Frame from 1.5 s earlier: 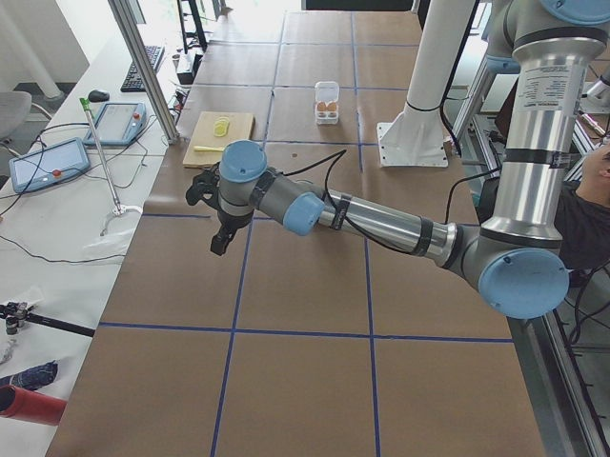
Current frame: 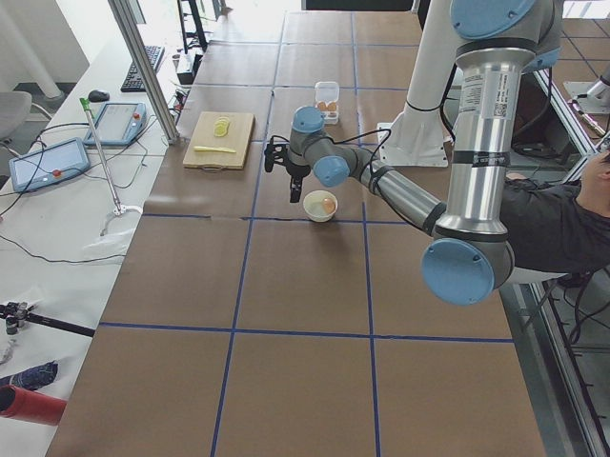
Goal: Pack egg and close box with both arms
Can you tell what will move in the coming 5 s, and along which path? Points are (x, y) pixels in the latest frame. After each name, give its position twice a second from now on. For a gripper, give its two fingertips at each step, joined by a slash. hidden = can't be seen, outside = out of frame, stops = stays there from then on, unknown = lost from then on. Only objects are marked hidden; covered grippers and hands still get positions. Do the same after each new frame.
brown egg: (328, 205) (328, 205) (328, 205) (328, 205) (328, 205) (328, 205) (329, 205) (330, 206) (323, 201) (314, 185) (311, 146)
robot's left gripper: (296, 201)/(297, 180) (315, 204)/(313, 185) (320, 208)/(318, 189) (321, 212)/(319, 194) (323, 213)/(322, 196) (328, 215)/(326, 198) (330, 215)/(328, 199) (330, 213)/(329, 200) (327, 212)/(326, 199) (313, 196)/(311, 182) (305, 152)/(301, 138)

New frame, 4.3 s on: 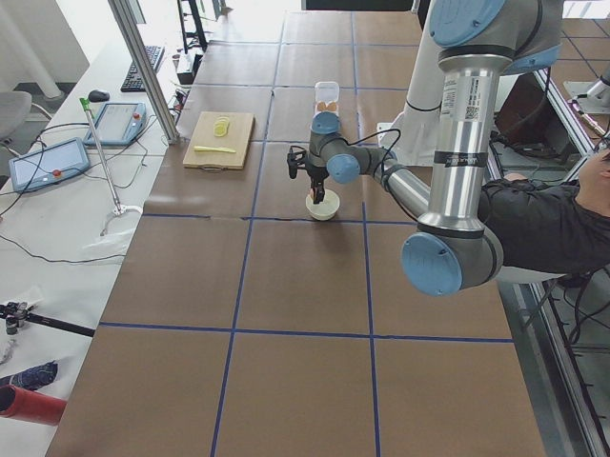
brown egg: (315, 197) (312, 158) (309, 123) hidden hidden hidden hidden hidden (321, 112) stops
robot's left gripper: (316, 204)/(315, 190) (306, 167)/(303, 152) (311, 129)/(308, 115) (319, 118)/(317, 103) (317, 112)/(316, 97) (317, 111)/(316, 97) (322, 113)/(321, 99) (323, 112)/(321, 98) (323, 114)/(321, 94) (315, 110)/(314, 89) (310, 111)/(309, 90)

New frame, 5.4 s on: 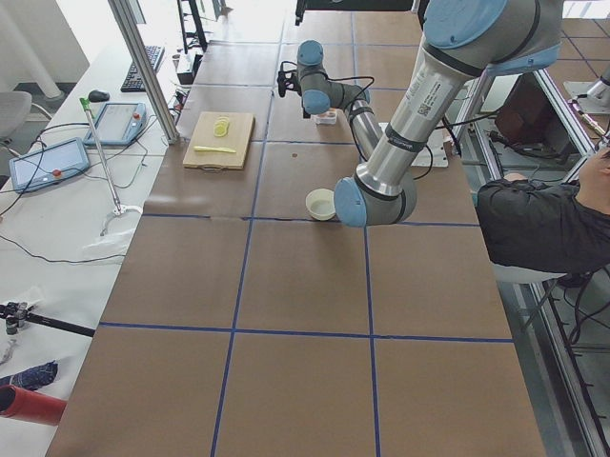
robot's left gripper: (306, 117)/(305, 96) (286, 122)/(287, 102) (266, 131)/(270, 111) (260, 131)/(265, 111) (255, 137)/(261, 118) (251, 166)/(262, 148) (241, 211)/(259, 194) (245, 257)/(264, 236) (239, 288)/(261, 266) (244, 316)/(269, 292) (242, 327)/(268, 302)
robot's right gripper: (298, 25)/(300, 21) (312, 54)/(312, 53) (324, 74)/(324, 74) (325, 90)/(325, 90) (325, 109)/(325, 109) (322, 111)/(322, 111) (309, 95)/(311, 91) (290, 71)/(290, 61) (286, 34)/(281, 23) (301, 9)/(295, 1) (308, 3)/outside

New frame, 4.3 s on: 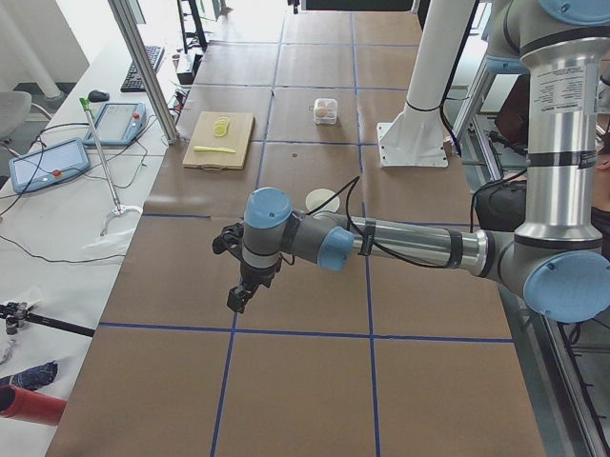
robot's left gripper: (240, 308)/(265, 285) (245, 324)/(270, 299) (252, 339)/(270, 309) (272, 335)/(277, 300) (272, 345)/(276, 311) (272, 342)/(276, 308) (272, 337)/(275, 303) stops
robot's right gripper: (296, 15)/(290, 6) (307, 3)/outside (310, 4)/outside (312, 2)/outside outside outside outside outside stops

